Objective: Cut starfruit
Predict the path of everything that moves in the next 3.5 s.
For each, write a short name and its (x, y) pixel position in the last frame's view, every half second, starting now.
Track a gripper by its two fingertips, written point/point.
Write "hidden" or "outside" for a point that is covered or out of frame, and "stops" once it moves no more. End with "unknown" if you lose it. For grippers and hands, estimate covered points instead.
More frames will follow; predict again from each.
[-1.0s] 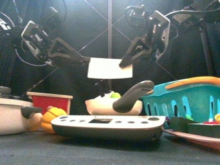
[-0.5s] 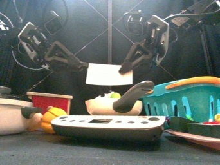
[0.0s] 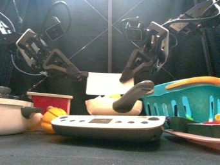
white toy cleaver: (106, 83) (105, 86) (107, 88) (109, 89) (111, 91) (112, 93) (112, 95) (112, 100)
robot's left gripper: (81, 77)/(78, 72) (81, 77)/(77, 72) (81, 83)/(77, 78) (84, 83)/(81, 79) (87, 81)/(84, 76) (87, 88)/(84, 84) (87, 88)/(84, 85) (88, 90)/(84, 86)
robot's right gripper: (123, 77)/(124, 80) (123, 81)/(124, 83) (124, 84)/(124, 86) (125, 84)/(125, 87) (126, 84)/(127, 87) (126, 86)/(127, 88) (127, 90)/(127, 91) (128, 95)/(128, 97)

